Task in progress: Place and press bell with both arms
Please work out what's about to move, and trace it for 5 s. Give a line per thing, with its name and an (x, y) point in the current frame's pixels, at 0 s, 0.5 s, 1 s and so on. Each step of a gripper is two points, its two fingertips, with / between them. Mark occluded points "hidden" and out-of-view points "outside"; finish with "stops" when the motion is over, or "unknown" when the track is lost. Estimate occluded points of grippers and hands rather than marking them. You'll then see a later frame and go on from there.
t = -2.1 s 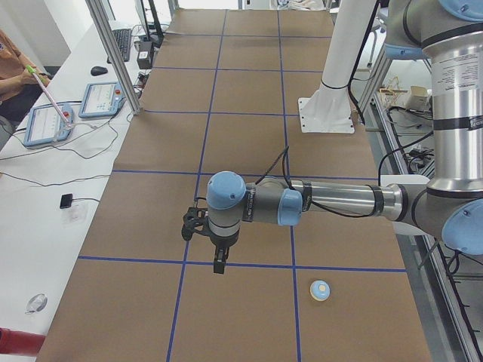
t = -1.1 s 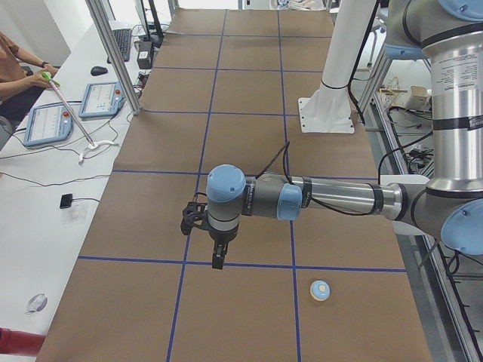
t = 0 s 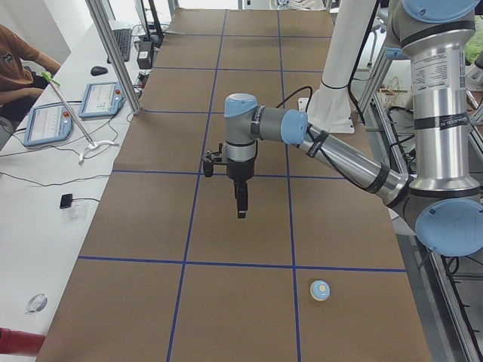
robot's left gripper: (242, 217)/(240, 200) (266, 206)/(252, 197) (302, 223)/(280, 222) (321, 247)/(295, 249) (325, 268)/(299, 270) (327, 275)/(301, 277) (329, 280)/(303, 282) (331, 282)/(305, 284) (331, 287)/(306, 288) (332, 288)/(307, 290) (334, 292)/(315, 293)

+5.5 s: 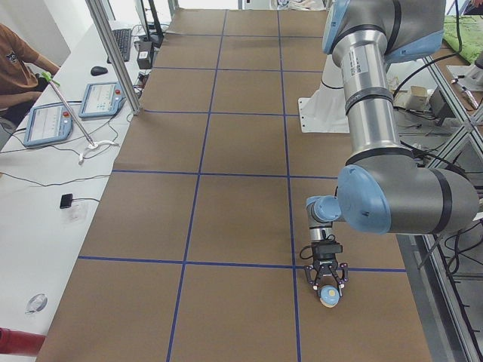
blue bell with cream button: (329, 296) (325, 279) (300, 251) (268, 211) (230, 158) (211, 123) (214, 109) (216, 106) (215, 108) stops
robot's left gripper: (339, 296)/(320, 297) (350, 281)/(329, 283) (329, 251)/(309, 252) (260, 216)/(245, 211) (218, 162)/(210, 154) (212, 123)/(211, 114) (213, 113)/(216, 103) (216, 110)/(219, 101) (214, 113)/(216, 105) (213, 114)/(216, 105) (214, 106)/(217, 94)

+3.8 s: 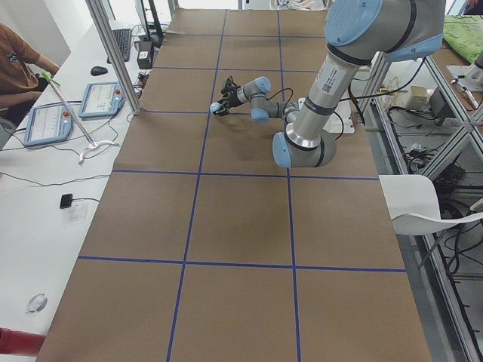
robot's left gripper: (214, 113)/(217, 105) (213, 113)/(216, 105) (214, 112)/(218, 101) (209, 98)/(213, 85) (187, 108)/(191, 95) (173, 140)/(179, 125) (183, 180)/(190, 164) (199, 206)/(206, 190) (208, 216)/(215, 199) stops
robot's right gripper: (247, 4)/outside (247, 4)/outside (247, 4)/outside (246, 3)/outside (240, 3)/outside (225, 17)/(224, 11) (219, 51)/(221, 43) (222, 72)/(223, 68) (217, 87)/(217, 87) (213, 97)/(213, 97) (212, 102)/(212, 102)

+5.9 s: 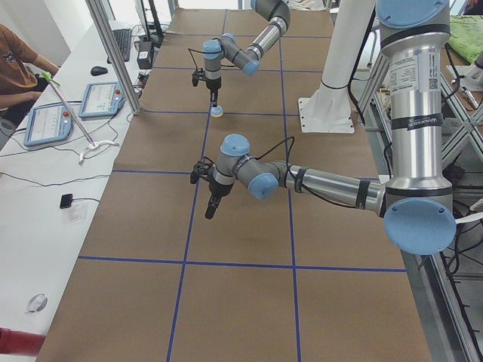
robot's left gripper: (208, 217)/(216, 200) (208, 217)/(216, 200) (208, 218)/(216, 200) (210, 221)/(217, 203) (212, 246)/(221, 224) (219, 265)/(229, 239) (222, 267)/(231, 241) (225, 271)/(233, 244) (223, 267)/(230, 240) stops
robot's right gripper: (215, 106)/(215, 106) (216, 107)/(216, 107) (213, 103)/(213, 103) (211, 79)/(212, 74) (216, 43)/(214, 34) (230, 16)/(227, 9) (242, 7)/(239, 1) (249, 7)/(247, 1) stops

